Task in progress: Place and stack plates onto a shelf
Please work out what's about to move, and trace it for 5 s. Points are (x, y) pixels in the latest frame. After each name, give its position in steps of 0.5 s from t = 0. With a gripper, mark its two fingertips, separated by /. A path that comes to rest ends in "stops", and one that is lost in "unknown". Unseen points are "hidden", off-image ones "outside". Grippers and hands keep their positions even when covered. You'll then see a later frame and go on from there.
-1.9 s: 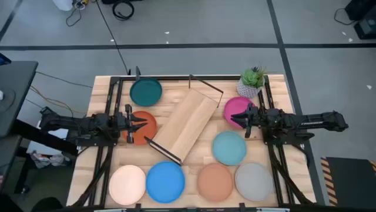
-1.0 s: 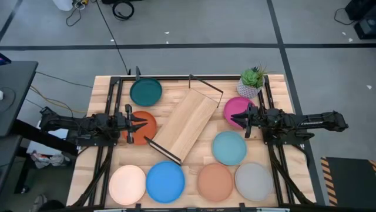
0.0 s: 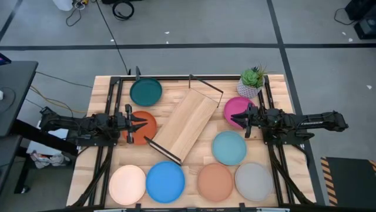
magenta plate: (240, 112) (240, 112) (240, 112) (240, 112) (240, 112) (240, 112) (240, 112) (242, 113) (246, 112) (247, 109) (245, 107)
robot's right gripper: (230, 118)/(231, 116) (230, 117)/(231, 115) (231, 115)/(232, 112) (231, 114)/(231, 111) (227, 118)/(228, 116) (232, 126)/(234, 121) (235, 128)/(237, 124) (237, 128)/(238, 125) (240, 127)/(240, 127) (242, 124)/(242, 124) (240, 123)/(240, 122)

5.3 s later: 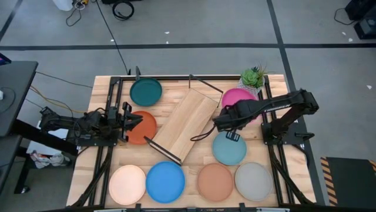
magenta plate: (241, 106) (226, 116) (214, 110) (202, 105) (199, 106) stops
light teal plate: (229, 148) (229, 148) (229, 148) (229, 148) (229, 148) (229, 148) (229, 148) (229, 148) (229, 148) (222, 145) (205, 139)
robot's right gripper: (236, 123)/(236, 123) (229, 136)/(229, 136) (209, 133)/(209, 133) (207, 120)/(207, 120) (206, 121)/(205, 121) (206, 122)/(205, 118) (215, 136)/(214, 131) (220, 138)/(219, 134) (224, 134)/(223, 131) (227, 129)/(227, 129) (212, 121)/(212, 121)

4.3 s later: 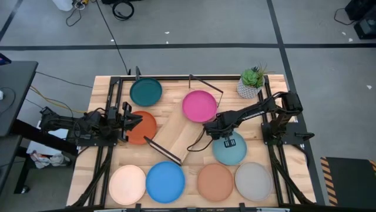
light teal plate: (229, 148) (212, 141) (195, 135) (184, 135) (180, 137) stops
tan plate: (215, 182) (215, 182) (215, 182) (215, 182) (215, 182) (215, 182) (215, 182) (215, 182) (215, 181) (210, 166) (202, 148)
robot's right gripper: (225, 132)/(225, 132) (223, 125)/(223, 125) (199, 115)/(199, 115) (183, 118)/(183, 118) (180, 120)/(179, 119) (186, 121)/(185, 118) (208, 141)/(208, 138) (216, 165)/(216, 158) (217, 166)/(217, 161) (215, 154)/(215, 154) (209, 132)/(209, 132)

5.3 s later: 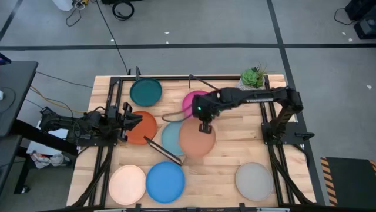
tan plate: (197, 137) (188, 137) (179, 137) stops
robot's right gripper: (200, 120)/(200, 120) (186, 119)/(186, 118) (179, 121)/(179, 121) (178, 122)/(178, 121) (180, 121)/(180, 117) (187, 122)/(187, 118) (187, 123)/(187, 120) (186, 122)/(186, 119) (185, 124)/(185, 121) (188, 124)/(188, 121) (187, 120)/(187, 117)

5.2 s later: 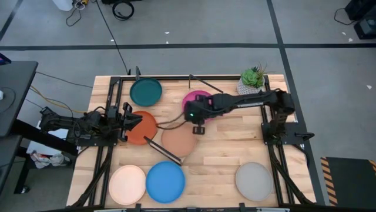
dark green plate: (146, 92) (146, 92) (146, 92) (146, 92) (146, 92) (146, 92) (146, 92) (146, 93) (147, 93) (162, 96) (181, 100)
robot's left gripper: (143, 117)/(142, 119) (143, 117)/(142, 119) (141, 107)/(141, 109) (153, 102)/(154, 104) (161, 97)/(162, 98) (159, 98)/(162, 100) (156, 99)/(160, 102) (154, 102)/(156, 105) (152, 106)/(152, 106) (160, 117)/(160, 117) (177, 117)/(176, 117)
robot's right gripper: (193, 119)/(193, 116) (210, 131)/(211, 128) (214, 134)/(214, 131) (214, 134)/(214, 131) (216, 138)/(215, 134) stops

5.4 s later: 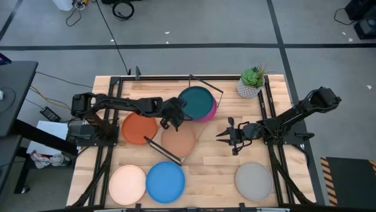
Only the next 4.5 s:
orange-red plate: (139, 127) (139, 127) (139, 127) (139, 127) (139, 127) (138, 128) (150, 123) (170, 115) (191, 106) (197, 104)
robot's left gripper: (183, 114)/(183, 114) (188, 109)/(186, 114) (162, 107)/(163, 112) (147, 106)/(149, 110) (144, 108)/(145, 112) (139, 111)/(139, 115) (139, 102)/(139, 102) (150, 85)/(150, 85) (178, 96)/(178, 96) (180, 95)/(180, 95)

